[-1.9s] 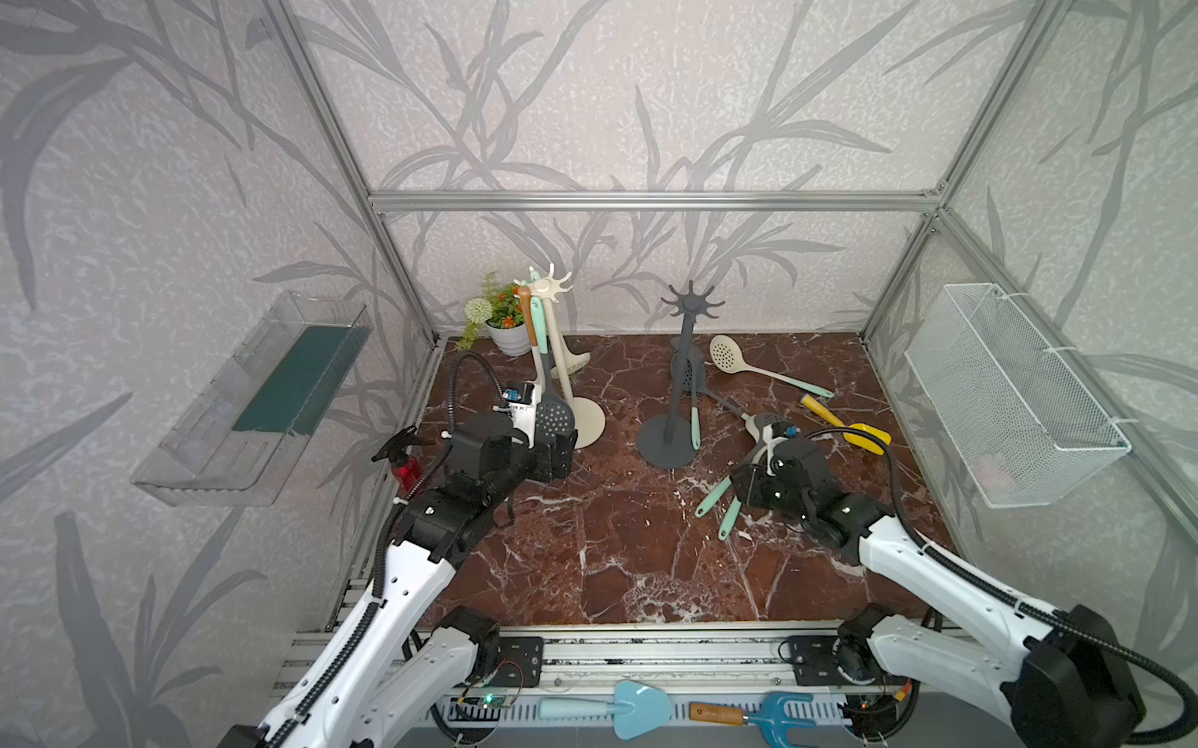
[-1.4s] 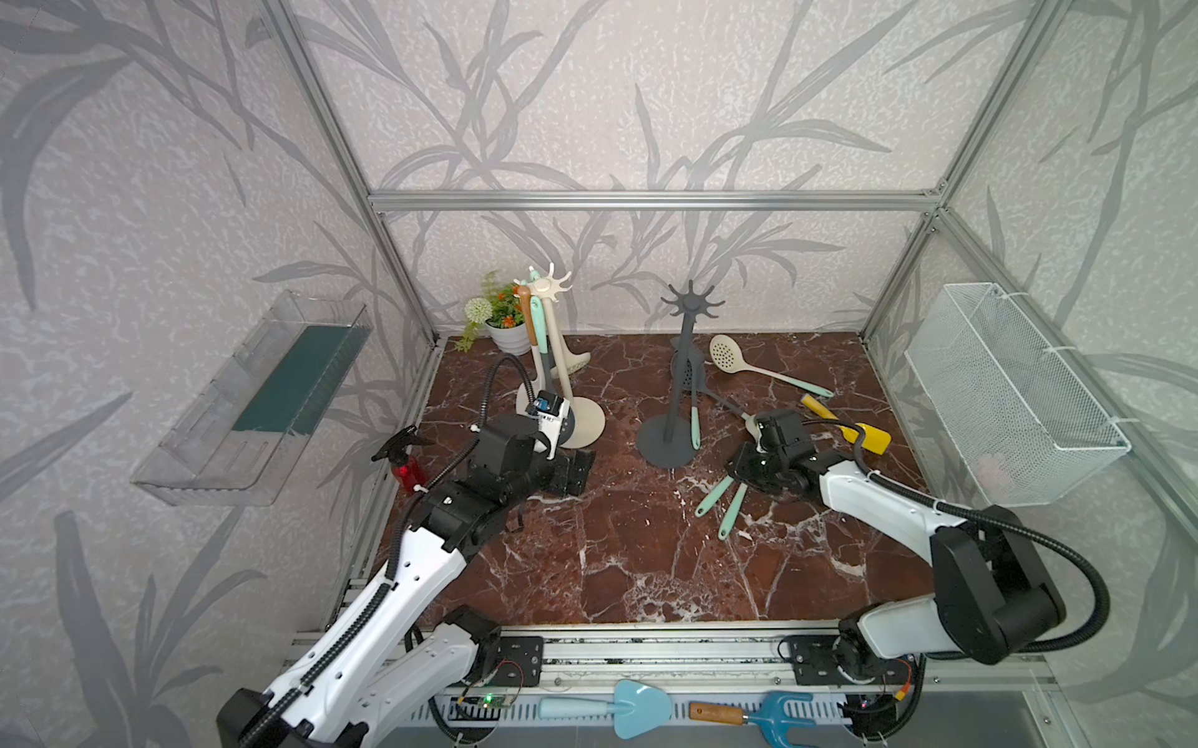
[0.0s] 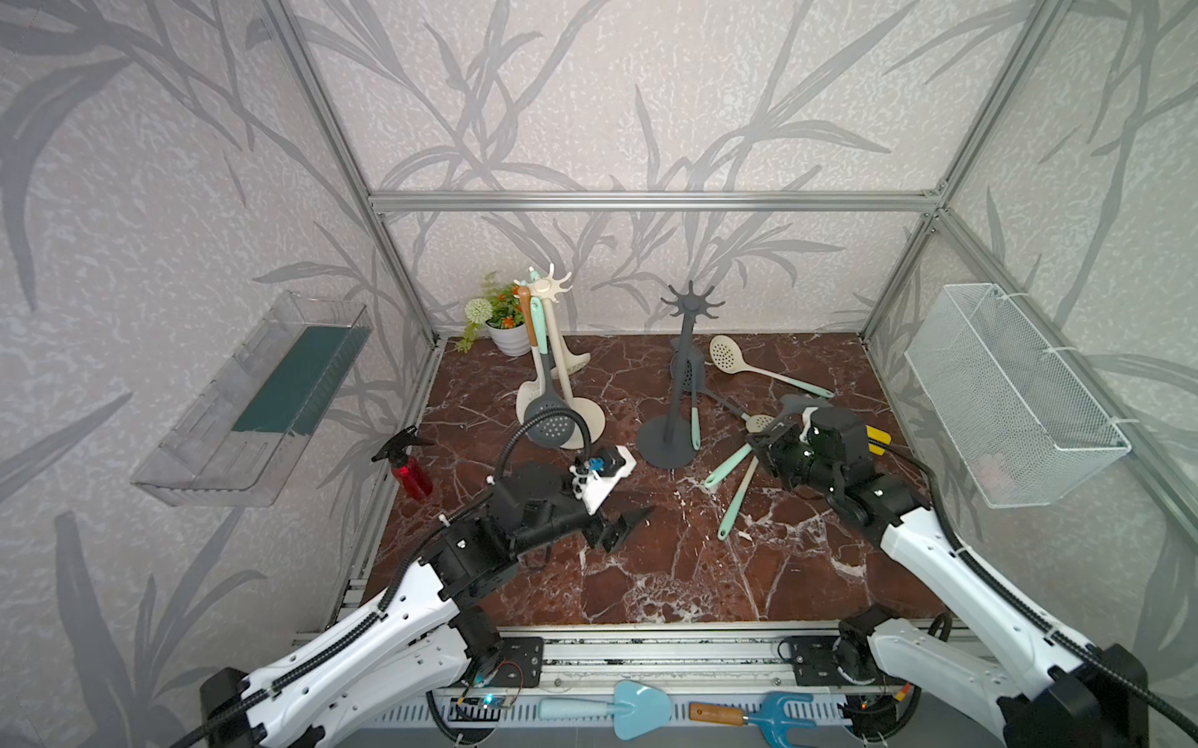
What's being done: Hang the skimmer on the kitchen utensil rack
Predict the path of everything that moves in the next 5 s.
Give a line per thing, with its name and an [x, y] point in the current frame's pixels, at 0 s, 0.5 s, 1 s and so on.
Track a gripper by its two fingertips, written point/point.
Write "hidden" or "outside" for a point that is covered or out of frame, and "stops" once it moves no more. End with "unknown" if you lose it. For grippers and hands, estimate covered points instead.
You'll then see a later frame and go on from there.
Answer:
gray skimmer with mint handle: [752, 445] [751, 448] [746, 446] [739, 445] [718, 450] [697, 472] [685, 479] [678, 472] [674, 462] [675, 445] [676, 443]
robot's left gripper: [629, 467]/[654, 508] [684, 466]/[700, 511] [734, 457]/[740, 475] [747, 446]/[747, 447] [714, 409]/[714, 410] [678, 412]/[679, 412] [657, 410]/[658, 410] [645, 398]/[658, 405] [601, 424]/[622, 436] [651, 442]/[663, 453] [667, 430]/[676, 439]
robot's right gripper: [748, 437]/[749, 440] [744, 445]/[744, 448] [735, 433]/[734, 436] [733, 426]/[732, 441] [745, 426]/[751, 433] [691, 459]/[701, 444] [655, 467]/[664, 450] [658, 461]/[661, 457] [660, 439]/[664, 435] [664, 422]/[667, 420] [665, 420]/[669, 418]

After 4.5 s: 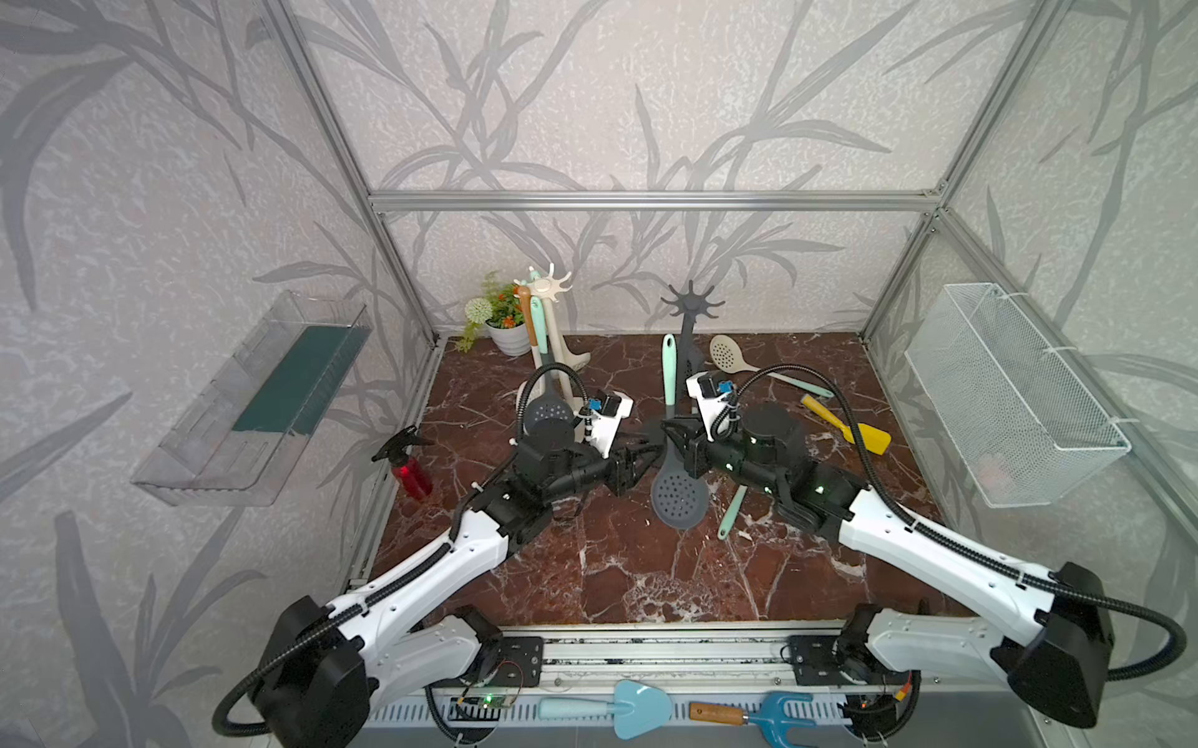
gray skimmer with mint handle: [676, 445] [676, 443] [676, 441] [660, 434] [627, 422] [594, 410] [586, 407] [583, 404] [579, 399] [573, 386] [571, 383]
robot's left gripper: [652, 441]/[664, 451] [668, 430]/[677, 438] [677, 431]/[679, 433] [651, 426]/[651, 426] [602, 406]/[602, 406] [591, 403]/[591, 403] [590, 402]/[590, 402] [587, 397]/[587, 397] [578, 398]/[584, 398] [555, 399]/[578, 398] [559, 433]/[588, 444]
robot's right gripper: [664, 423]/[667, 420] [665, 419]/[669, 417] [664, 417]/[668, 415] [660, 419]/[677, 409] [672, 426]/[691, 410] [664, 431]/[682, 414] [665, 428]/[683, 411] [666, 425]/[684, 409] [680, 416]/[700, 404] [749, 441]/[770, 447] [747, 467]/[764, 478]

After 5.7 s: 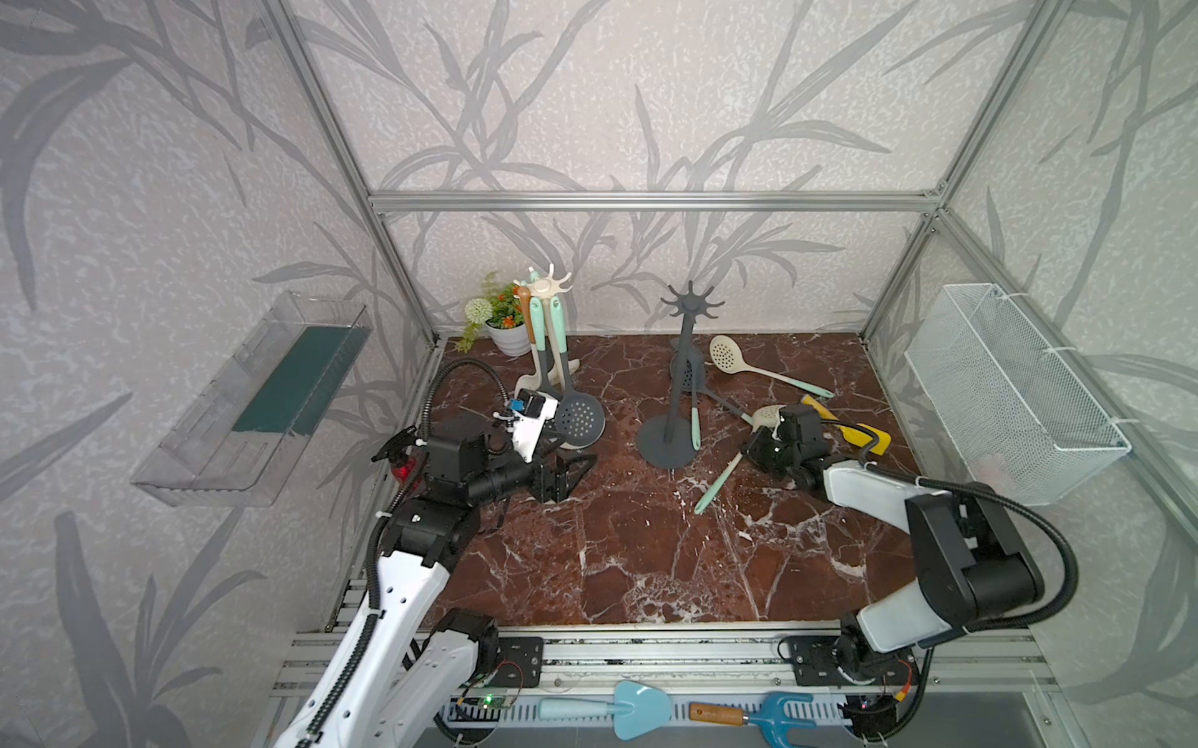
cream skimmer with mint handle: [745, 453] [769, 438] [757, 442] [750, 432] [746, 423] [738, 423] [720, 429] [707, 445] stops
robot's left gripper: [571, 437]/[597, 458] [603, 457]/[623, 493] [655, 481]/[665, 528] [714, 437]/[723, 479] [751, 435]/[751, 438] [748, 416]/[749, 420] [714, 407]/[716, 409] [696, 403]/[699, 405] [697, 409]/[699, 411] [665, 403]/[684, 413] [656, 439]/[674, 455]
robot's right gripper: [741, 445]/[742, 446] [766, 431]/[767, 432] [754, 434]/[754, 437] [751, 419]/[751, 422] [752, 411]/[751, 414] [761, 406]/[762, 418] [735, 439]/[745, 432] [699, 442]/[712, 427] [678, 427]/[686, 417] [682, 422]/[687, 417] [690, 391]/[695, 389]

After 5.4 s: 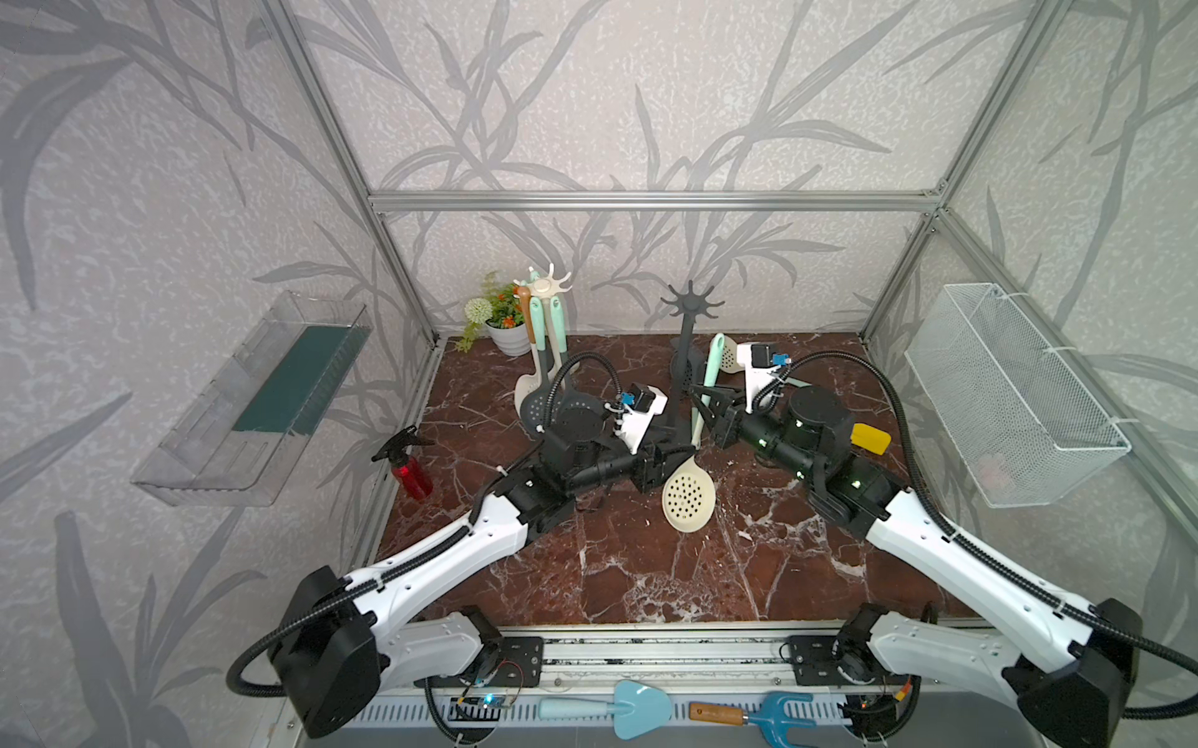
cream skimmer with mint handle: [698, 447] [698, 447] [662, 437] [627, 410] [617, 386] [614, 376] [622, 380] [620, 381] [615, 381] [611, 381] [587, 375]
robot's left gripper: [681, 435]/[695, 452] [704, 444]/[708, 448] [676, 433]/[677, 434] [624, 408]/[625, 408] [625, 377]/[625, 377] [621, 372]/[621, 372] [628, 376]/[629, 376] [626, 376]/[627, 376] [621, 378]/[621, 378] [616, 379]/[617, 379] [592, 392]/[618, 388]
robot's right gripper: [690, 390]/[695, 389] [688, 390]/[693, 388] [693, 396]/[714, 386] [697, 439]/[716, 424] [689, 443]/[707, 427] [688, 442]/[706, 425] [688, 442]/[706, 425] [688, 440]/[706, 423] [688, 440]/[706, 423] [689, 440]/[707, 423] [712, 437]/[736, 430]

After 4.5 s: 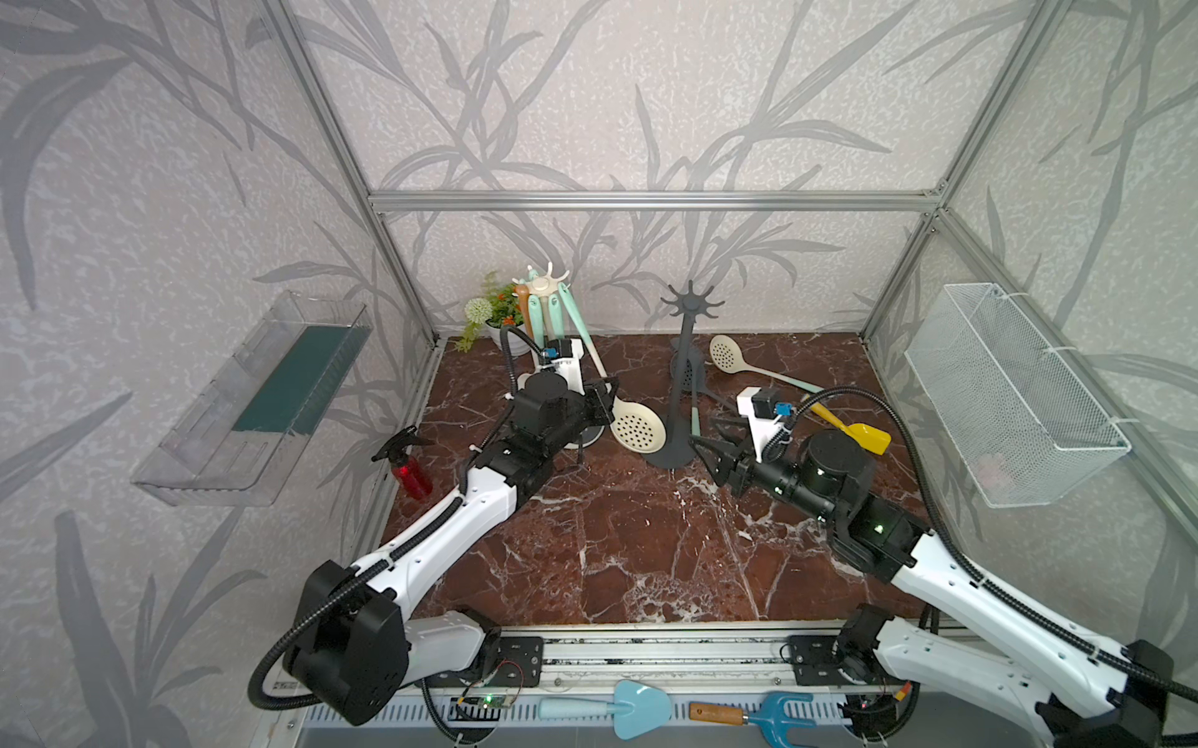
cream skimmer with mint handle: [610, 381] [586, 374] stops
gray skimmer with mint handle: [693, 387] [693, 387] [693, 387] [693, 387] [706, 379] [732, 375] [760, 412] [741, 489] [714, 517] [696, 516] [687, 514]
robot's left gripper: [616, 379]/[617, 379] [588, 393]/[616, 390] [569, 411]/[607, 425] [570, 422]/[607, 442] [566, 418]/[603, 437] [568, 419]/[604, 438] [591, 427]/[618, 447] [633, 460]/[652, 493] [660, 465]/[670, 503] [685, 458]/[690, 491] [685, 465]/[690, 489]
robot's right gripper: [690, 439]/[708, 423] [722, 434]/[746, 430] [719, 430]/[740, 434] [684, 402]/[701, 406] [695, 409]/[698, 410] [733, 393]/[737, 394] [765, 454]/[769, 455] [756, 537]/[760, 536] [731, 548]/[735, 545] [722, 551]/[725, 548] [720, 546]/[723, 543]

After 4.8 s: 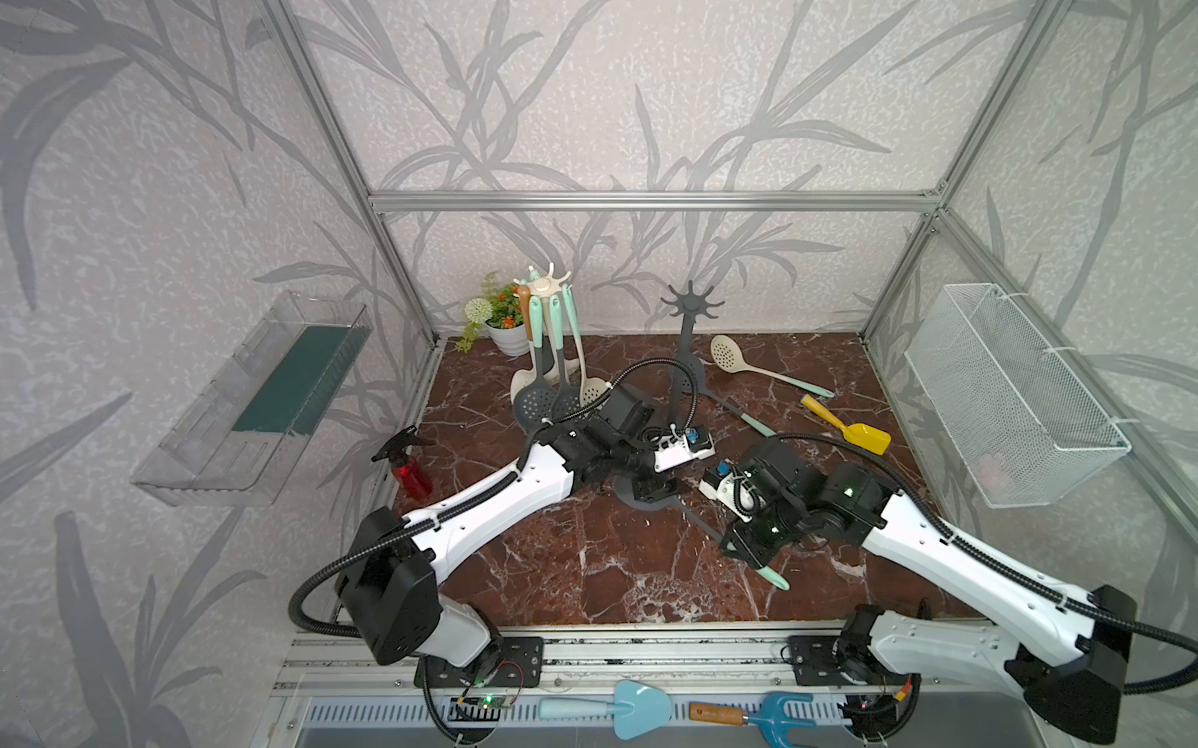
gray skimmer with mint handle: [691, 516] [683, 511] [677, 502] [673, 493] [672, 490] [673, 491] [671, 481] [652, 442] [631, 402] [618, 375] [622, 363]
robot's left gripper: [687, 462]/[693, 490] [680, 465]/[687, 488] [677, 464]/[684, 489] [676, 462]/[681, 495] [672, 456]/[675, 485] [676, 471]/[676, 479] [673, 479]/[673, 484] [659, 453]/[660, 455] [639, 414]/[639, 414] [623, 387]/[623, 387] [634, 379]/[634, 379]
robot's right gripper: [721, 551]/[724, 548] [717, 538]/[720, 535] [711, 518]/[714, 515] [708, 502]/[710, 499] [705, 500]/[707, 498] [707, 498]/[709, 497] [719, 447]/[731, 444] [776, 394]/[797, 392] [780, 415]/[803, 414] [773, 422]/[794, 420] [773, 421]/[793, 419]

